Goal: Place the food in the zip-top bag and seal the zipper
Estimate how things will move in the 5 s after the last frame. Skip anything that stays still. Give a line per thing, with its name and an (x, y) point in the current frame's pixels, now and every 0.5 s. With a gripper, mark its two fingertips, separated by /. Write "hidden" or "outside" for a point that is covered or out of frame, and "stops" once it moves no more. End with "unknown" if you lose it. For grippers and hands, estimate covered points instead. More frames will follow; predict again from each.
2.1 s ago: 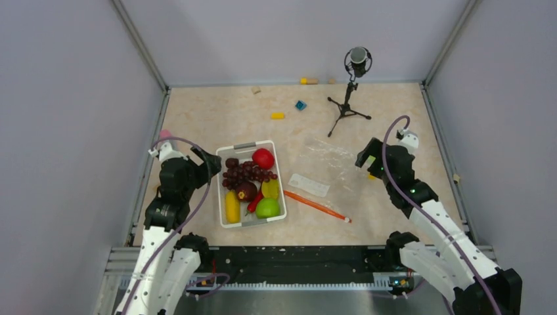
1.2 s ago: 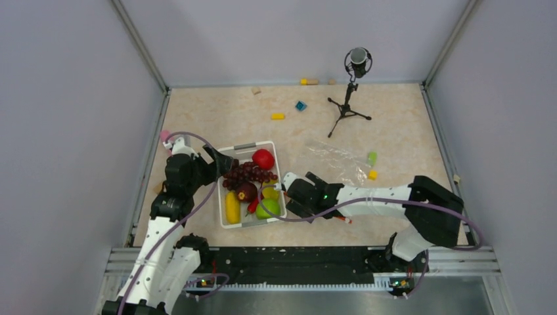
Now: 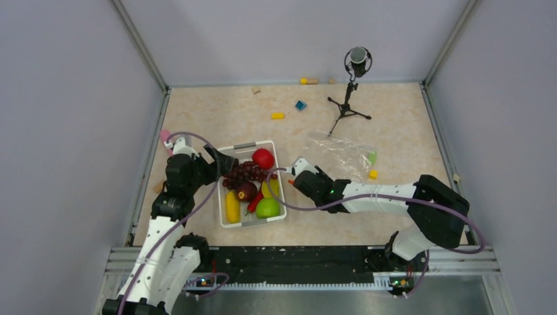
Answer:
clear zip-top bag with orange zipper: (332, 171) (335, 169) (339, 174) (340, 177) (337, 178) (336, 179) (335, 179) stops
dark red round fruit: (246, 191) (246, 191) (246, 191) (246, 191) (246, 191) (250, 184) (264, 171) (296, 162) (301, 163) (303, 171) (307, 170)
small lime green block: (372, 158) (372, 158) (372, 158) (372, 158) (372, 158) (372, 158) (372, 158) hidden hidden (448, 236) (447, 238)
robot's left gripper: (213, 169)/(232, 158) (214, 169)/(232, 158) (225, 173)/(243, 164) (231, 191)/(253, 185) (234, 195)/(255, 189) (236, 193)/(253, 188) (253, 171)/(268, 170) (289, 159)/(302, 160) (291, 160)/(305, 160) (297, 170)/(311, 171) (300, 169)/(311, 170)
robot's right gripper: (320, 187)/(327, 181) (329, 176)/(330, 176) (331, 169)/(331, 169) (328, 178)/(329, 178) (320, 175)/(320, 175) (318, 177)/(318, 177) (319, 179)/(319, 179) (315, 175)/(315, 175) (316, 170)/(316, 170) (313, 165)/(314, 165) (318, 167)/(319, 167)

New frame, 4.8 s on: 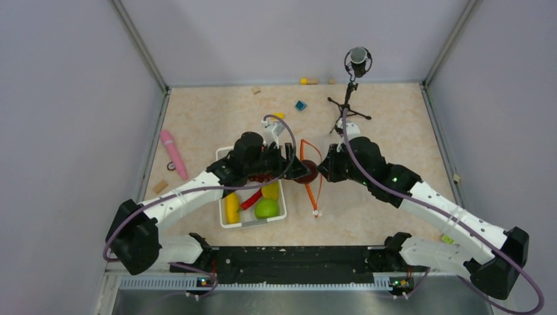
clear zip-top bag with orange zipper: (333, 182) (331, 184) (326, 186) (327, 183) (332, 182) (335, 181) (335, 181) (335, 181) (334, 183) (331, 185) (324, 189)
dark red round fruit: (305, 171) (307, 174) (304, 183) (330, 191) (343, 192) (346, 186) (346, 186) (347, 186) (346, 187) (339, 188) (335, 196)
green apple: (268, 208) (268, 208) (268, 208) (268, 208) (268, 208) (268, 208) (265, 209) (261, 203) (273, 175) (300, 169) (303, 171)
robot's left gripper: (298, 169)/(310, 171) (305, 167)/(315, 167) (298, 169)/(314, 170) (288, 167)/(305, 169) (254, 177)/(277, 175) (250, 202)/(272, 201) (256, 211)/(275, 211) (251, 205)/(270, 205) (262, 174)/(279, 175) (297, 167)/(310, 170) (296, 169)/(310, 170)

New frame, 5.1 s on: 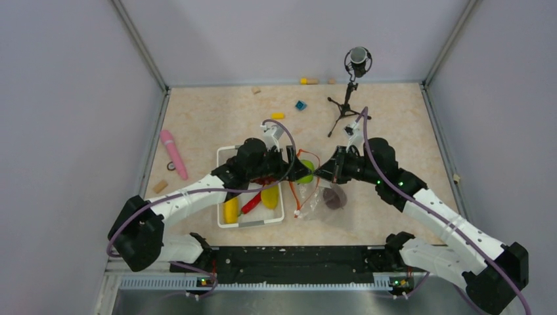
clear zip-top bag with orange zipper: (323, 190) (321, 191) (328, 185) (331, 183) (332, 181) (332, 181) (332, 182) (332, 183) (329, 185) (325, 189) (321, 191)
dark red round fruit: (334, 198) (336, 197) (344, 188) (348, 185) (349, 184) (350, 184) (350, 184) (349, 185) (346, 185) (336, 187) (323, 193)
green apple: (303, 171) (318, 202) (339, 207) (342, 205) (342, 204) (343, 204) (343, 204) (343, 204) (342, 205) (337, 206) (332, 208)
bunch of purple grapes: (248, 176) (248, 176) (248, 176) (248, 176) (248, 175) (248, 172) (248, 164) (263, 156) (289, 159) (302, 169) (300, 175)
robot's left gripper: (296, 170)/(310, 171) (295, 172)/(312, 176) (250, 172)/(272, 168) (232, 178)/(249, 162) (233, 186)/(248, 168) (245, 173)/(246, 172) (243, 166)/(243, 166) (256, 158)/(256, 158) (297, 170)/(297, 170) (302, 172)/(302, 172) (292, 183)/(292, 183)
robot's right gripper: (314, 172)/(314, 172) (314, 172)/(314, 172) (321, 170)/(321, 170) (324, 168)/(324, 168) (326, 167)/(326, 167) (327, 168)/(327, 168) (327, 168)/(327, 168) (325, 170)/(326, 170) (320, 172)/(320, 172) (312, 175)/(313, 175) (309, 172)/(309, 172)

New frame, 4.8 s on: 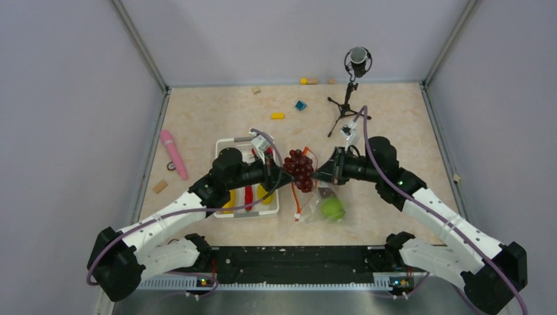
clear zip-top bag with orange zipper: (322, 191) (319, 192) (315, 192) (315, 186) (314, 185) (314, 183) (315, 181) (314, 177) (319, 169) (324, 165) (323, 173)
dark red round fruit: (326, 193) (317, 194) (314, 190) (313, 176) (312, 169) (313, 167) (316, 166) (314, 162) (312, 156) (318, 150) (310, 174)
green apple: (332, 208) (332, 207) (329, 203) (329, 190) (329, 183) (330, 181) (334, 181) (327, 178) (318, 170) (319, 168) (313, 189)
bunch of purple grapes: (299, 170) (300, 187) (307, 198) (307, 195) (307, 196) (307, 195) (309, 189) (312, 186) (318, 179) (326, 175) (318, 187)
robot's left gripper: (295, 178)/(295, 178) (296, 194)/(296, 194) (305, 208)/(305, 208) (308, 191)/(310, 209) (280, 164)/(302, 177) (275, 174)/(295, 180) (283, 173)/(286, 174) (289, 167)/(289, 167) (301, 157)/(301, 157) (305, 149)/(305, 149) (304, 150)/(304, 150)
robot's right gripper: (310, 175)/(311, 175) (306, 171)/(306, 171) (304, 174)/(304, 174) (305, 178)/(305, 178) (314, 175)/(314, 175) (316, 173)/(317, 172) (319, 174)/(319, 174) (326, 170)/(326, 170) (340, 158)/(340, 158) (341, 157)/(341, 157) (347, 159)/(347, 159)

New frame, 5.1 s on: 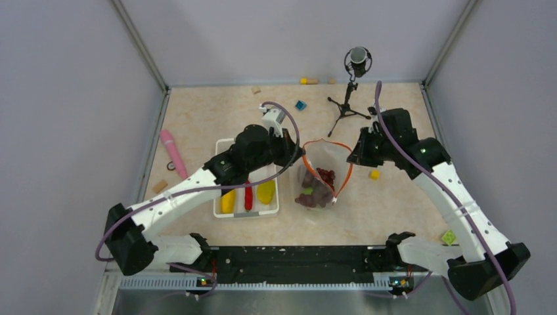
clear zip-top bag with orange zipper: (323, 174) (322, 171) (342, 166) (358, 171) (352, 171) (350, 171) (350, 171) (348, 173) (334, 178) (328, 181) (326, 182)
dark red round fruit: (309, 178) (306, 172) (333, 171) (367, 176) (363, 175) (361, 175) (361, 175) (361, 176) (347, 179) (337, 181) (337, 181)
green apple: (312, 192) (315, 197) (344, 194) (380, 193) (373, 192) (370, 191) (370, 191) (370, 191) (352, 197) (342, 200) (341, 201)
bunch of purple grapes: (317, 189) (319, 184) (342, 180) (363, 184) (353, 184) (350, 184) (350, 184) (348, 186) (331, 190) (324, 192) (322, 193)
yellow starfruit: (266, 191) (266, 191) (266, 191) (266, 191) (266, 191) (265, 191) (263, 188) (258, 175) (289, 167) (310, 161) (313, 165)
robot's left gripper: (304, 151)/(304, 151) (302, 151)/(302, 151) (285, 149)/(305, 152) (255, 174)/(278, 171) (250, 191)/(270, 187) (255, 197)/(272, 193) (257, 193)/(269, 190) (252, 184)/(265, 181) (283, 170)/(292, 172) (307, 166)/(316, 168) (307, 168)/(324, 171)
robot's right gripper: (349, 159)/(349, 159) (345, 161)/(349, 162) (367, 148)/(368, 149) (344, 161)/(344, 161) (338, 156)/(338, 156) (339, 157)/(339, 158) (338, 158)/(338, 158) (338, 160)/(338, 160) (325, 163)/(325, 163) (318, 165)/(318, 165) (317, 162)/(318, 162)

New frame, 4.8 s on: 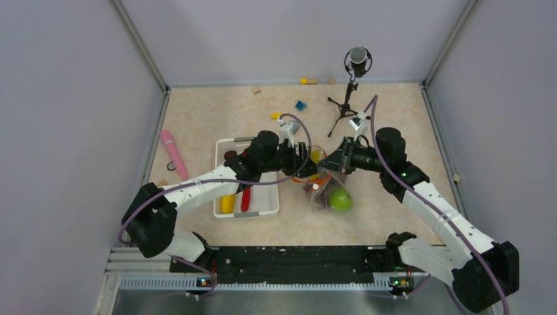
green apple: (340, 201) (342, 200) (343, 199) (344, 198) (344, 198) (344, 198) (344, 198) (344, 198) (333, 202) (330, 205) (329, 204)
bunch of purple grapes: (322, 193) (323, 193) (322, 193) (322, 193) (322, 193) (322, 193) (322, 193) (323, 193) (313, 195) stops
yellow starfruit: (312, 164) (315, 167) (313, 168) (312, 169) (312, 169) (312, 169) (312, 169) (312, 169) (306, 172) stops
red chili pepper: (246, 195) (246, 195) (246, 195) (246, 195) (246, 195) (247, 194) (255, 181) (282, 159) (298, 155) (302, 150) (304, 149)
robot's left gripper: (311, 168)/(321, 170) (301, 171)/(319, 176) (255, 176)/(279, 175) (232, 190)/(252, 184) (239, 190)/(251, 186) (243, 192)/(248, 191) (250, 182)/(255, 181) (285, 154)/(288, 155) (308, 153)/(311, 155) (305, 153)/(308, 157) (305, 142)/(308, 146)
robot's right gripper: (317, 164)/(317, 164) (320, 160)/(320, 160) (326, 161)/(326, 161) (328, 161)/(328, 161) (328, 161)/(328, 161) (328, 161)/(328, 161) (328, 161)/(328, 161) (322, 163)/(322, 163) (316, 160)/(316, 160) stops

